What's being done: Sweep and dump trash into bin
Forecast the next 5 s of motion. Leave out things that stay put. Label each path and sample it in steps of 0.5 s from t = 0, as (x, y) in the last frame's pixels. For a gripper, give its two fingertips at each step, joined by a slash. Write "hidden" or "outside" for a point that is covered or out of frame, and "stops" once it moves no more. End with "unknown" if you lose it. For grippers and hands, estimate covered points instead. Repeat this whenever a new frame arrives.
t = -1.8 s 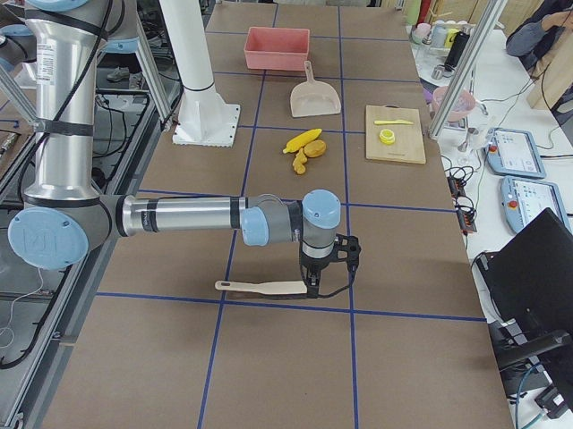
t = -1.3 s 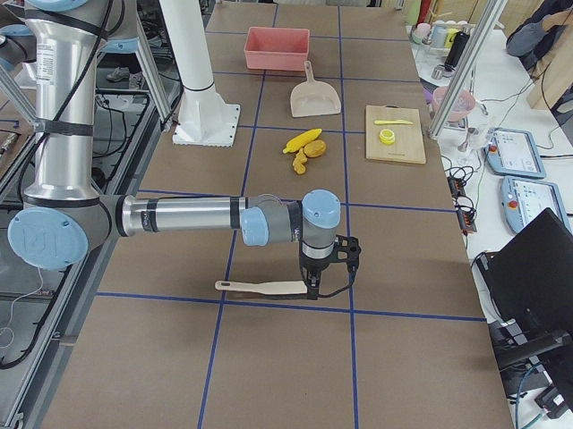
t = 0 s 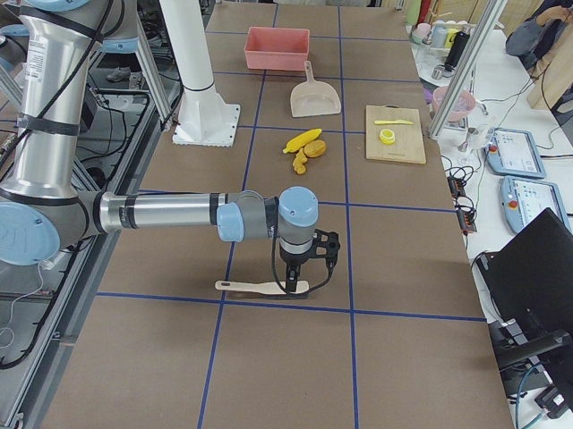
beige hand brush: (264, 289) (264, 289) (264, 289) (264, 289) (264, 289) (264, 289) (268, 286) (272, 284) (280, 277) (292, 265) (300, 251)
robot's right gripper: (296, 258)/(293, 287) (266, 262)/(260, 290) (251, 262)/(245, 290) (238, 265)/(232, 292) (231, 270)/(225, 298) (237, 278)/(232, 304) (237, 289)/(236, 297) (241, 285)/(240, 292) (254, 272)/(253, 280) (267, 260)/(266, 268) (268, 247)/(267, 256)

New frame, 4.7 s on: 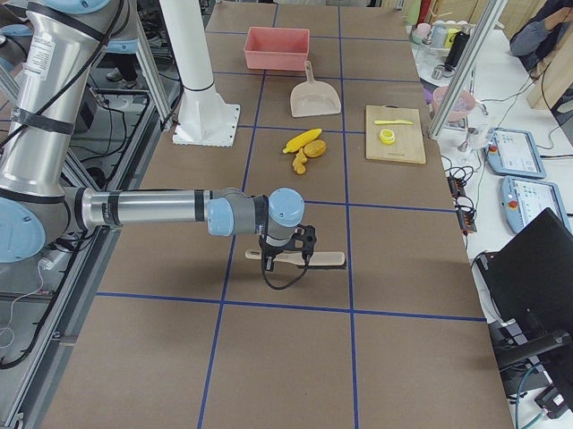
beige hand brush: (297, 259) (303, 244) (308, 229) (306, 208) (297, 181) (289, 162) (286, 164) (284, 166) (285, 158) (287, 149) (288, 148)
robot's left gripper: outside outside/(320, 6) (324, 19)/(314, 25) (326, 32)/(313, 39) (321, 47)/(304, 51) (317, 57)/(300, 58) (316, 69)/(299, 69) (314, 78)/(297, 77) (313, 77)/(296, 77) (310, 76)/(297, 76) (311, 78)/(305, 78)
robot's right gripper: (268, 253)/(267, 261) (269, 245)/(268, 253) (273, 229)/(272, 238) (278, 199)/(278, 208) (277, 165)/(276, 172) (261, 156)/(261, 163) (259, 164)/(258, 171) (261, 162)/(260, 168) (263, 154)/(263, 160) (268, 143)/(268, 149) (269, 141)/(268, 147)

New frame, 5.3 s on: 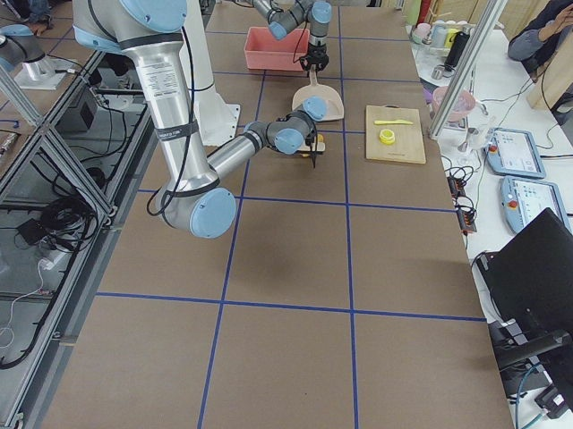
beige hand brush: (288, 147) (290, 148) (291, 149) (293, 149) (290, 155) (288, 151) (285, 144) (284, 136) (284, 127) (288, 120) (305, 124)
beige dustpan: (318, 99) (313, 102) (309, 106) (305, 109) stops
brown toy potato: (314, 139) (314, 139) (314, 139) (314, 139) (314, 139) (316, 138) (318, 137) (321, 134) (325, 131) (327, 130) (336, 134)
robot's left gripper: (313, 79)/(307, 79) (313, 82)/(306, 82) (308, 86)/(302, 86) (304, 89)/(298, 89) stops
robot's right gripper: (269, 141)/(269, 147) (270, 139)/(270, 145) (270, 137)/(270, 143) (272, 141)/(272, 147) (270, 148)/(269, 154) (265, 152)/(266, 158) (268, 146)/(268, 152) (266, 136)/(266, 141) (269, 124)/(269, 130) (272, 116)/(272, 122) (284, 117)/(284, 123)

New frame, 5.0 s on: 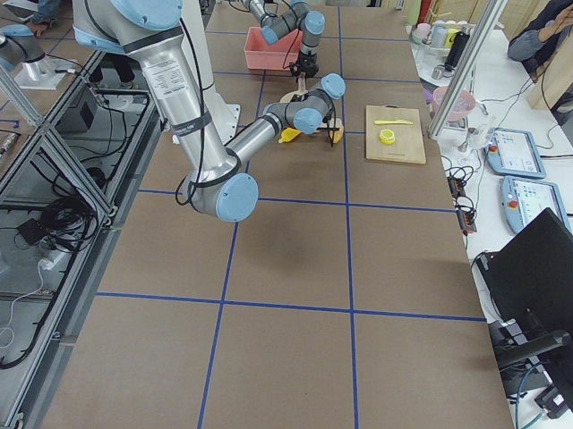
beige hand brush: (305, 124) (315, 137) (319, 137) (322, 135) (315, 131) (302, 127) (298, 121) (299, 114) (299, 106) (312, 108) (328, 131)
yellow toy corn cob: (291, 134) hidden hidden hidden hidden (288, 131) (288, 128) (289, 124) stops
brown toy potato: (336, 134) hidden hidden hidden hidden (323, 120) stops
tan toy ginger root: hidden hidden hidden (321, 116) hidden hidden hidden hidden (302, 114) stops
robot's right gripper: (285, 117)/(284, 123) (295, 131)/(294, 137) (305, 144)/(306, 150) (308, 138)/(309, 144) (298, 138)/(299, 143) (284, 132)/(285, 137) (278, 118)/(278, 123) (277, 107)/(277, 113) (280, 105)/(280, 110) (289, 104)/(289, 109) (311, 121)/(310, 127)

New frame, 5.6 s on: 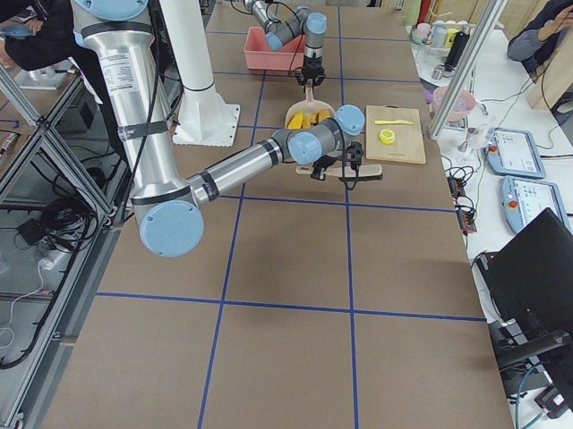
beige hand brush: (342, 173) (336, 198) (329, 223) (323, 244) (321, 249) (318, 253) stops
beige dustpan: (310, 114) (315, 104) (319, 94) (322, 82) (316, 67) (310, 51) (308, 38) (310, 28) (310, 17) (310, 8) (308, 5)
yellow toy corn cob: (295, 123) (299, 114) (303, 104) (304, 93) (299, 78) (295, 62) (293, 49) (296, 38) (300, 27) (304, 17) (303, 15)
brown toy potato: (324, 117) (328, 106) (332, 95) (334, 83) (328, 67) (321, 51) (318, 37) (318, 26) (317, 15) (316, 5) (313, 4)
tan toy ginger root: (310, 120) (313, 109) (317, 99) (318, 88) (313, 72) (307, 56) (304, 42) (305, 31) (306, 19) (306, 9) (302, 7)
robot's left gripper: (311, 95)/(304, 95) (312, 96)/(305, 96) (314, 86)/(307, 87) (313, 66)/(306, 66) (305, 48)/(299, 49) (296, 33)/(289, 33) (291, 22)/(285, 23) (291, 13)/(285, 15) (286, 3)/(281, 5) outside/(277, 1) outside
robot's right gripper: (314, 169)/(314, 176) (307, 204)/(308, 210) (298, 233)/(299, 240) (295, 241)/(295, 248) (289, 248)/(289, 255) (287, 250)/(287, 257) (288, 251)/(288, 258) (289, 251)/(289, 258) (289, 247)/(290, 260) (307, 234)/(308, 258) (339, 238)/(344, 262)

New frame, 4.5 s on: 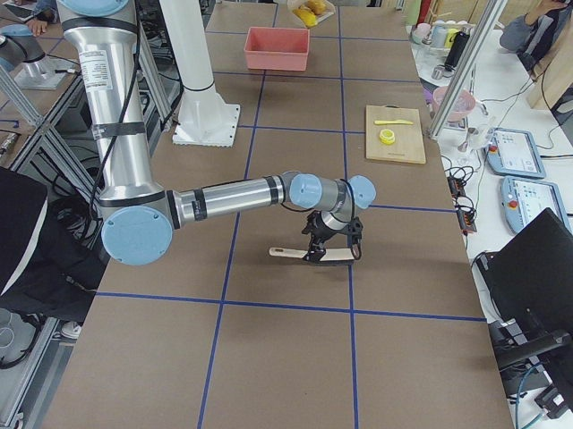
beige dustpan: (311, 8) (308, 5) (306, 3) (305, 4) (304, 4) (302, 4) (299, 4) (294, 4) (289, 4) (282, 5) (275, 6)
yellow toy corn cob: (304, 17) (303, 15) (302, 14) (304, 15) (306, 15) (305, 16) (302, 16) (296, 14) (290, 14) (284, 16) (278, 18)
brown toy potato: (316, 5) (313, 4) (311, 3) (312, 3) (312, 3) (311, 4) (308, 3) (304, 3) (299, 3) (293, 5) (286, 9)
tan toy ginger root: (306, 9) (302, 7) (300, 5) (300, 6) (301, 6) (299, 6) (297, 6) (293, 4) (287, 4) (282, 6) (276, 9)
robot's left gripper: outside/(277, 1) outside outside outside outside outside outside outside outside outside outside
robot's right gripper: (304, 234)/(305, 259) (338, 236)/(343, 260) (318, 280)/(323, 308) (309, 282)/(313, 311) (311, 280)/(313, 311) (309, 280)/(311, 311) (306, 282)/(308, 313) (305, 283)/(307, 314) stops

